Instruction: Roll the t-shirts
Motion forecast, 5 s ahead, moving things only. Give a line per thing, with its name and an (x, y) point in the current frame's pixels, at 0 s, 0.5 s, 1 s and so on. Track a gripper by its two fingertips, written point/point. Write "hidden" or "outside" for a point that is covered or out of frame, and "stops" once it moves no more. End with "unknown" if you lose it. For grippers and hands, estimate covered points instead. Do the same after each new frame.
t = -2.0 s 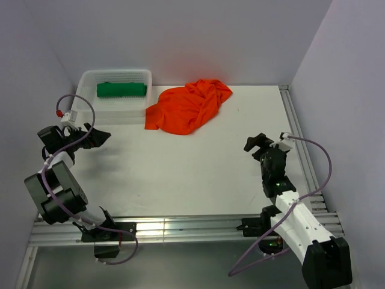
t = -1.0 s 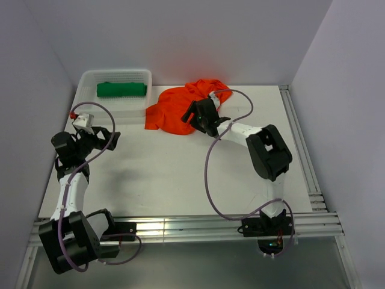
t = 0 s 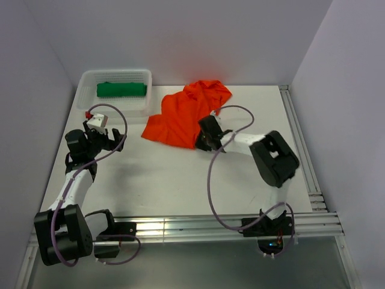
orange t-shirt: (187, 116) (200, 131) (200, 131) (201, 131) (201, 130) (202, 128) (206, 126) (209, 125) (211, 125) (218, 125) (227, 129)
robot's left gripper: (107, 130)/(125, 135) (111, 130)/(129, 136) (111, 130)/(129, 137) (111, 130)/(129, 137) (111, 130)/(129, 137) (128, 131)/(144, 140) (158, 120)/(170, 136) (181, 132)/(190, 149) (185, 133)/(195, 142) (190, 126)/(194, 128) (183, 129)/(187, 133)
robot's right gripper: (195, 146)/(195, 146) (219, 123)/(228, 128) (184, 160)/(193, 159) (173, 172)/(179, 169) (175, 173)/(177, 172) (189, 160)/(189, 160) (217, 130)/(217, 130) (224, 122)/(224, 122) (225, 120)/(225, 120) (232, 97)/(232, 97) (236, 95)/(236, 95)

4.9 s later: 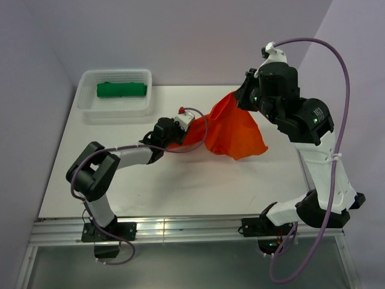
orange t-shirt: (227, 129) (226, 130) (233, 126) (239, 124) (242, 124) (237, 123) (220, 119) (203, 115) (183, 126) (191, 164) (205, 102)
robot's left gripper: (185, 128)/(188, 131) (177, 138)/(181, 143) (177, 142)/(180, 147) (176, 145)/(178, 148) (175, 146)/(177, 149) (173, 149)/(175, 153) (172, 152)/(172, 152) (148, 90)/(148, 90) (94, 79)/(94, 79) (113, 87)/(113, 87) (123, 40)/(123, 40)
robot's right gripper: (236, 93)/(236, 93) (242, 94)/(242, 94) (252, 88)/(252, 88) (261, 85)/(261, 85) (267, 84)/(267, 84) (269, 85)/(269, 85) (270, 86)/(270, 86) (271, 86)/(271, 86) (315, 133)/(315, 133) (296, 105)/(296, 105) (279, 26)/(279, 26)

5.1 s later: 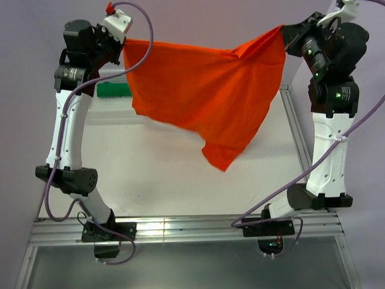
orange t-shirt: (208, 90) (203, 101) (204, 127) (212, 149) (227, 96) (211, 96) (206, 131) (205, 141) (203, 139) stops
robot's left gripper: (123, 42)/(123, 42) (132, 91)/(132, 91) (110, 80)/(110, 80) (131, 79)/(131, 79) (149, 51)/(149, 51) (148, 83)/(148, 83) (157, 157)/(157, 157) (152, 185)/(152, 185) (149, 188)/(149, 188) (151, 187)/(151, 187) (152, 184)/(152, 184)
robot's right gripper: (281, 27)/(281, 27) (273, 82)/(273, 82) (305, 112)/(305, 112) (295, 76)/(295, 76) (281, 12)/(281, 12) (266, 83)/(266, 83) (256, 148)/(256, 148) (259, 159)/(259, 159) (268, 157)/(268, 157) (270, 150)/(270, 150) (267, 139)/(267, 139)

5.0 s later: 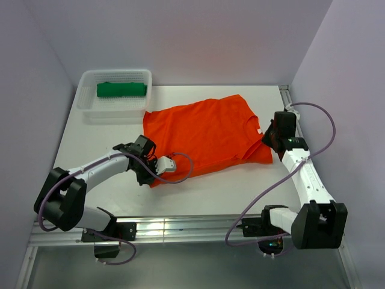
robot's left gripper: (152, 183)/(152, 183) (152, 178)/(152, 178) (150, 171)/(150, 171) (149, 170)/(149, 170) (150, 166)/(150, 166) (150, 161)/(150, 161) (149, 160)/(149, 160) (145, 147)/(148, 154) (145, 146)/(148, 153) (148, 162)/(150, 170) (148, 168)/(149, 175)
robot's right gripper: (266, 139)/(266, 139) (263, 133)/(263, 133) (258, 125)/(258, 125) (257, 120)/(257, 120) (255, 120)/(255, 120) (256, 120)/(256, 120) (255, 119)/(255, 119) (252, 114)/(259, 117) (258, 149)/(262, 151) (264, 151)/(269, 155) (265, 150)/(269, 154)

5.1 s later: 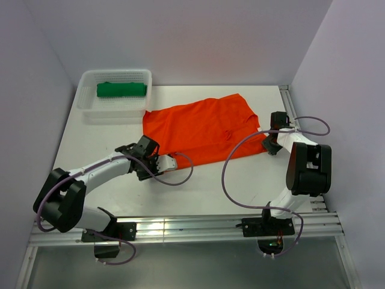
orange t-shirt: (203, 134) (203, 134) (203, 133) (203, 141) (202, 153) stops
robot's left gripper: (148, 171)/(149, 177) (149, 170)/(150, 176) (152, 170)/(152, 170) (148, 178)/(148, 178) (143, 186)/(144, 191) (145, 168)/(146, 185) (146, 126)/(155, 135) (142, 128)/(152, 134) (141, 119)/(150, 124) (138, 119)/(148, 122) (133, 125)/(143, 129)
robot's right gripper: (266, 149)/(270, 153) (269, 151)/(270, 152) (270, 149)/(270, 149) (273, 158)/(273, 158) (274, 171)/(277, 174) (274, 149)/(280, 155) (251, 107)/(260, 112) (244, 102)/(251, 104) (241, 109)/(248, 111) (240, 111)/(246, 113) (239, 112)/(245, 114)

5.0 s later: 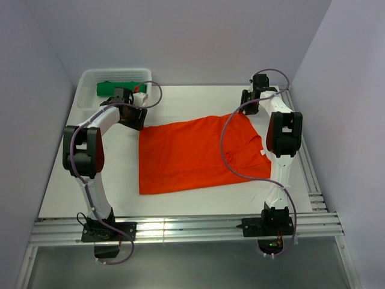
robot's left gripper: (133, 125)/(143, 129) (135, 127)/(145, 131) (140, 131)/(149, 135) (144, 129)/(153, 134) (146, 128)/(155, 134) (147, 131)/(156, 136) stops
robot's right gripper: (239, 112)/(245, 114) (242, 114)/(242, 114) (248, 115)/(248, 115) (236, 125)/(236, 125) (240, 142)/(240, 142) (237, 150)/(240, 150) (238, 137)/(242, 138) (241, 138)/(245, 140) (241, 138)/(245, 141) (241, 135)/(241, 135) (227, 130)/(227, 130)

